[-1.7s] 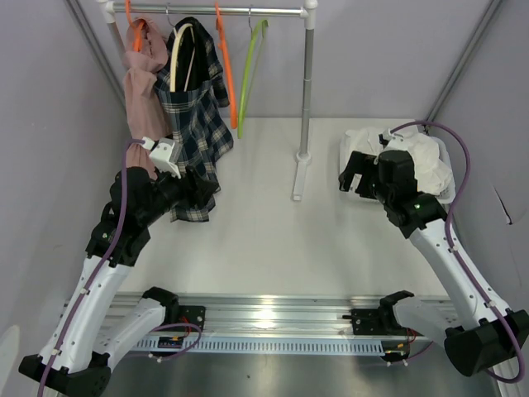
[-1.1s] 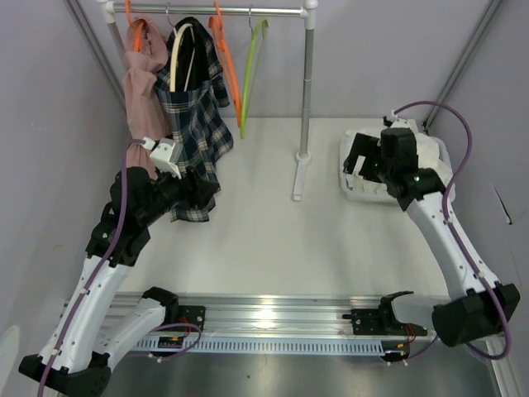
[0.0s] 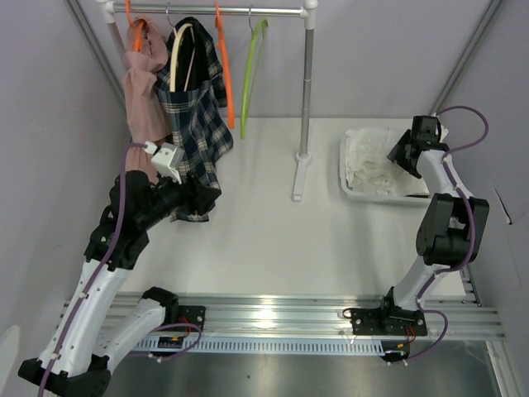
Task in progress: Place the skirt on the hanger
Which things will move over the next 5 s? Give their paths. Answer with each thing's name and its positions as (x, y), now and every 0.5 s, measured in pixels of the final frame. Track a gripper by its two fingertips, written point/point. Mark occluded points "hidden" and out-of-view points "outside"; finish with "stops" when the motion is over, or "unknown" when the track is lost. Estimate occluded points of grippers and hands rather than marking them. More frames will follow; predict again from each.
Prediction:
white ruffled skirt: (392, 160) (389, 157) (386, 155) (353, 170) (312, 190) (292, 205) (289, 212) (284, 217) (275, 226) (270, 231) (269, 231)
robot's left gripper: (204, 185)/(220, 190) (203, 188)/(219, 193) (204, 188)/(219, 193) (206, 188)/(221, 193) (212, 189)/(226, 194) (238, 201)/(249, 204) (254, 197)/(265, 201) (255, 199)/(255, 199) (232, 214)/(232, 214) (228, 222)/(228, 222) (228, 222)/(228, 222)
robot's right gripper: (395, 161)/(412, 172) (404, 152)/(404, 152) (397, 105)/(397, 105) (345, 106)/(345, 106) (302, 135)/(302, 135) (282, 165)/(282, 165) (279, 166)/(279, 166) (298, 170)/(299, 170) (302, 196)/(311, 195) (280, 225)/(296, 223) (280, 217)/(295, 217)

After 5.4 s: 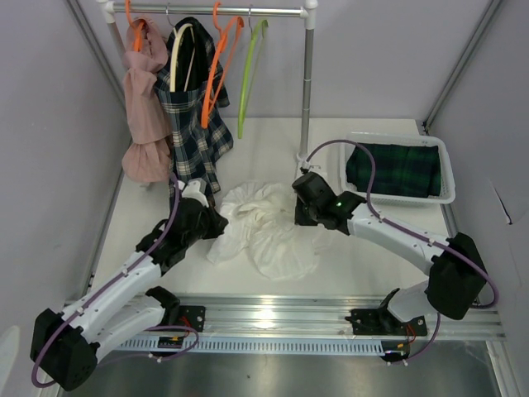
robot's left gripper: (226, 221)/(226, 221) (221, 215)/(221, 215) (225, 220)/(226, 220) (231, 209)/(243, 211) (206, 132)/(223, 137) (208, 62)/(230, 64) (200, 48)/(222, 52) (215, 59)/(229, 63) (221, 59)/(223, 60) (217, 54)/(219, 54) (210, 61)/(211, 61)
robot's right gripper: (298, 217)/(298, 217) (324, 184)/(324, 184) (322, 235)/(322, 235) (315, 229)/(315, 229) (312, 230)/(313, 229) (310, 228)/(310, 228) (310, 226)/(310, 226) stops

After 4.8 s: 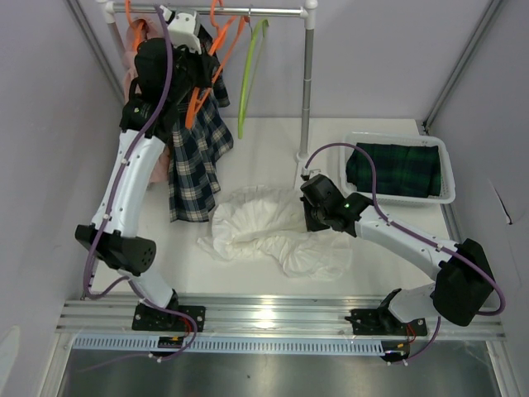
white ruffled skirt: (277, 232) (277, 232) (277, 232) (279, 232) (280, 232) (281, 232) (282, 232) (283, 232) (283, 232) (288, 235) (292, 236)
orange plastic hanger: (215, 63) (208, 81) (199, 151) (218, 205) (234, 241) (240, 235) (243, 238) (247, 229) (255, 233) (267, 232) (283, 231)
robot's left gripper: (213, 59)/(214, 59) (206, 76)/(207, 76) (194, 149)/(196, 149) (209, 222)/(211, 223) (223, 239)/(224, 240) (231, 233)/(231, 234) (234, 235)/(235, 236) (239, 226)/(240, 227) (246, 227)/(247, 228) (257, 232)/(258, 233) (271, 223)/(272, 224)
robot's right gripper: (309, 223)/(310, 223) (310, 224)/(310, 224) (312, 225)/(312, 225) (314, 221)/(314, 221) (312, 217)/(312, 217) (312, 219)/(312, 219) (311, 219)/(311, 219) (311, 220)/(311, 220) (313, 221)/(313, 221) (305, 207)/(305, 207) (308, 221)/(308, 221)

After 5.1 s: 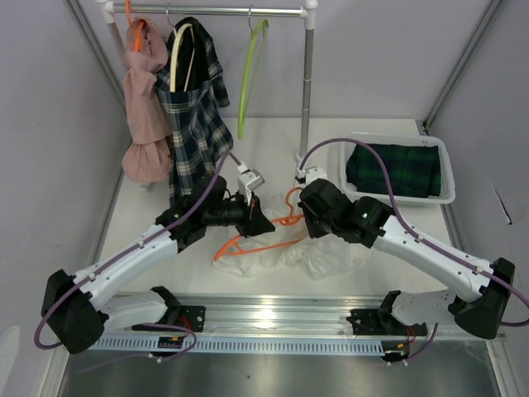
white ruffled skirt: (293, 236) (294, 239) (295, 240) (297, 241) (301, 244) (306, 244) (313, 243) stops
orange plastic hanger: (285, 231) (292, 236) (294, 238) (296, 239) (301, 240) (309, 237) (312, 231) (312, 228) stops
robot's left gripper: (274, 227)/(274, 228) (284, 235)/(285, 236) (285, 237)/(286, 237) (286, 238)/(287, 238) (280, 230)/(288, 237) (248, 212)/(258, 219) (253, 252)/(260, 257) (268, 262)/(276, 267) (274, 257)/(282, 261) (272, 257)/(280, 260) (274, 253)/(274, 253)
robot's right gripper: (309, 224)/(309, 224) (300, 230)/(311, 226) (293, 222)/(305, 218) (298, 224)/(304, 222) (306, 223)/(308, 223) (314, 219)/(317, 218) (317, 212)/(320, 212) (317, 210)/(320, 210) stops

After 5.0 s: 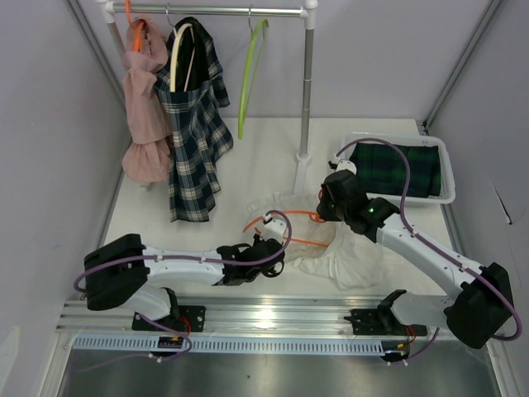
white ruffled skirt: (316, 242) (316, 239) (313, 237) (309, 235) (308, 235) (304, 235) (296, 239) (288, 243) (287, 244) (290, 245) (296, 245)
orange plastic hanger: (313, 227) (317, 227) (317, 227) (318, 227) (319, 227) (318, 227) (309, 225) (299, 223) (297, 222) (299, 222) (301, 221)
robot's left gripper: (274, 254)/(274, 254) (260, 234)/(260, 234) (252, 230)/(252, 230) (247, 227)/(247, 227) (245, 223)/(245, 223) (246, 216)/(246, 216) (256, 208)/(256, 208) (270, 206)/(270, 206) (267, 211)/(268, 211) (256, 194)/(269, 205) (259, 202)/(269, 218)
robot's right gripper: (320, 208)/(322, 208) (325, 208)/(327, 208) (326, 208)/(329, 208) (330, 209)/(332, 209) (331, 209)/(333, 209) (331, 209)/(334, 209) (317, 199)/(320, 198) (303, 200)/(306, 199) (292, 202)/(295, 201) (296, 200)/(298, 199) (310, 192)/(312, 191)

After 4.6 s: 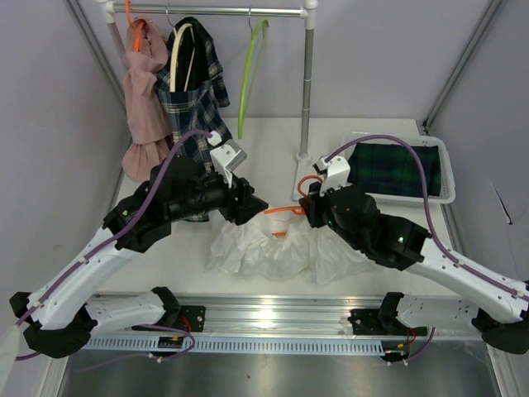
white ruffled skirt: (291, 245) (298, 245) (305, 246) (307, 249) (301, 250) (284, 254) (265, 247) (236, 239) (226, 201) (221, 181) (217, 172)
orange plastic hanger: (299, 222) (302, 221) (305, 220) (307, 223) (302, 222) (290, 216) (270, 211) (232, 199) (222, 154) (219, 132) (215, 124)
robot's left gripper: (255, 191)/(268, 204) (260, 204)/(269, 220) (264, 211)/(270, 223) (270, 221)/(272, 225) (273, 224)/(273, 224) (258, 222)/(258, 222) (240, 220)/(240, 220) (207, 214)/(207, 214) (198, 172)/(198, 172) (198, 142)/(198, 142) (191, 146)/(191, 146)
robot's right gripper: (301, 198)/(304, 198) (309, 194)/(312, 193) (307, 197)/(310, 196) (306, 197)/(308, 196) (302, 198)/(304, 197) (301, 195)/(314, 189) (309, 200)/(321, 197) (299, 183)/(317, 179) (301, 172)/(320, 169) (307, 169)/(326, 166) (311, 168)/(329, 165)

